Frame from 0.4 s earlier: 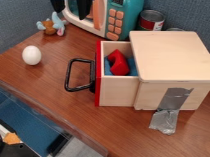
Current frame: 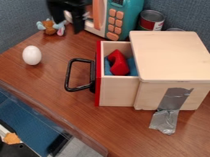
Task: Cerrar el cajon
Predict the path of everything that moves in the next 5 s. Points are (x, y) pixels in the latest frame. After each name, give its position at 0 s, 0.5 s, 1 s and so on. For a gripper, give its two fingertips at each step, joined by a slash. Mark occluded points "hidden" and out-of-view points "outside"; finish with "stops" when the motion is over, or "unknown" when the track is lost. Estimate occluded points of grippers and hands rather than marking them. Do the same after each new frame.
wooden drawer with red front and black handle: (123, 74) (123, 74) (123, 74) (124, 74) (127, 75) (129, 75) (135, 75) (146, 75) (157, 75) (161, 74) (162, 74)
red arch block: (118, 63) (118, 63) (118, 63) (120, 63) (121, 64) (123, 64) (124, 64) hidden hidden hidden hidden
black robot gripper: (57, 23)/(77, 33) (47, 35)/(62, 46) (36, 47)/(46, 59) (37, 57)/(45, 70) (46, 65)/(53, 79) (54, 73)/(60, 88) (63, 78)/(69, 93) (73, 76)/(80, 92) (83, 75)/(91, 90) (87, 76)/(95, 92) (67, 68)/(78, 83)

